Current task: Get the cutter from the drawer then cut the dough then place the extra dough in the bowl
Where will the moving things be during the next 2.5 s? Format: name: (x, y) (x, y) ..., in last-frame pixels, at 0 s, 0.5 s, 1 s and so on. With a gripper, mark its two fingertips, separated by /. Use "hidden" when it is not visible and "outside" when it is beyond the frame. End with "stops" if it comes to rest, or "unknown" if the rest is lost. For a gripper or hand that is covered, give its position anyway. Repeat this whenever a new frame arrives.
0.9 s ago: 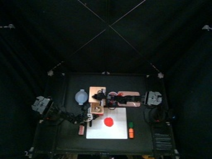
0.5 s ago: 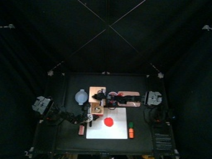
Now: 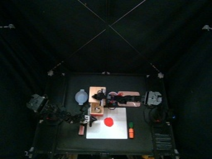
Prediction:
round metal cutter: (98, 110) (98, 110) (98, 110) (98, 110) (96, 109) (113, 115)
robot's left gripper: (92, 119)/(95, 119) (90, 105)/(89, 110) (85, 102)/(85, 110) (85, 102)/(84, 110) (85, 102)/(84, 109) (85, 99)/(85, 105)
robot's right gripper: (92, 97)/(92, 97) (92, 103)/(92, 103) (95, 111)/(96, 105) (95, 111)/(96, 106) (96, 108)/(96, 107) (116, 116)/(116, 114)

